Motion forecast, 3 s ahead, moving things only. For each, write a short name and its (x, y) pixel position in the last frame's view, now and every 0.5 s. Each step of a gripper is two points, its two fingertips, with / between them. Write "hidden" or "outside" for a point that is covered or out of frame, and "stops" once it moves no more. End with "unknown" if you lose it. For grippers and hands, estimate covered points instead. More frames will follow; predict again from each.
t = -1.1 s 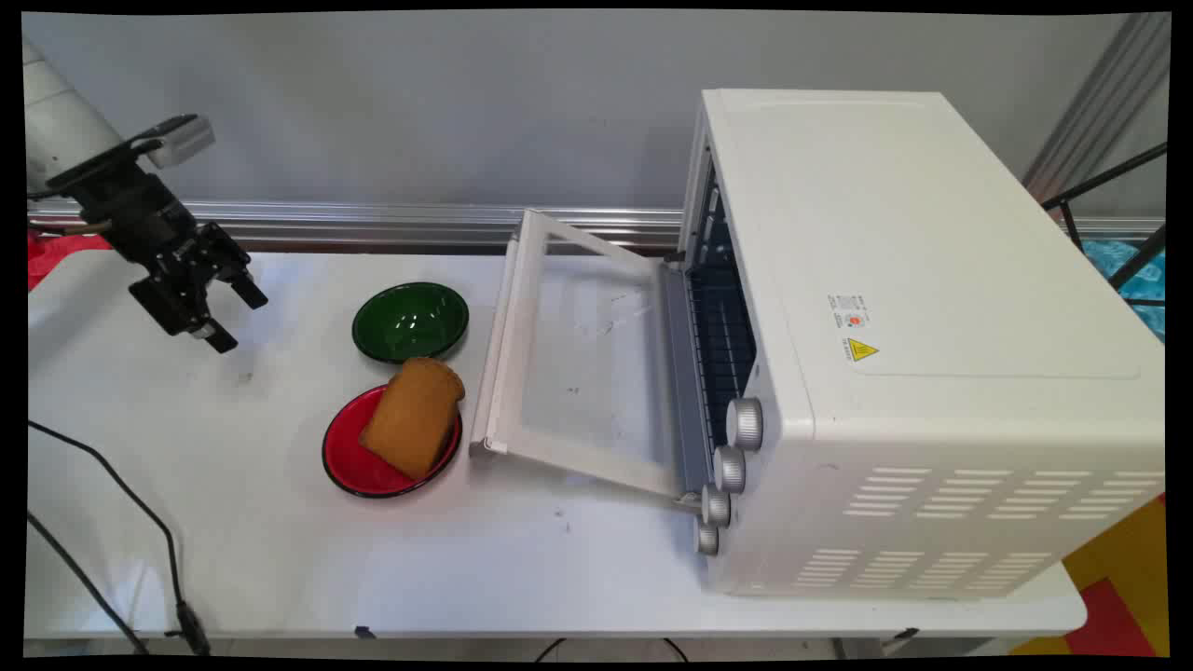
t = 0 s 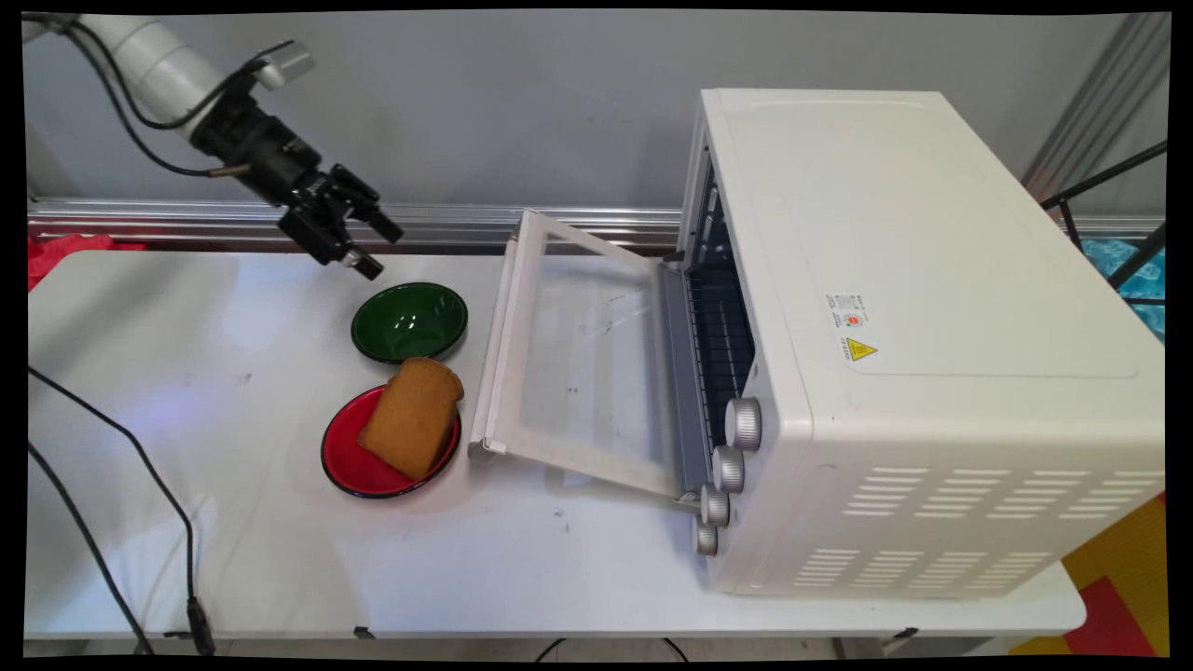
robot gripper: (375, 272)/(395, 237) (403, 277)/(418, 253) (432, 281)/(440, 269) (459, 292)/(462, 286) (483, 312)/(487, 306) (501, 309)/(504, 304) (515, 293)/(518, 288)

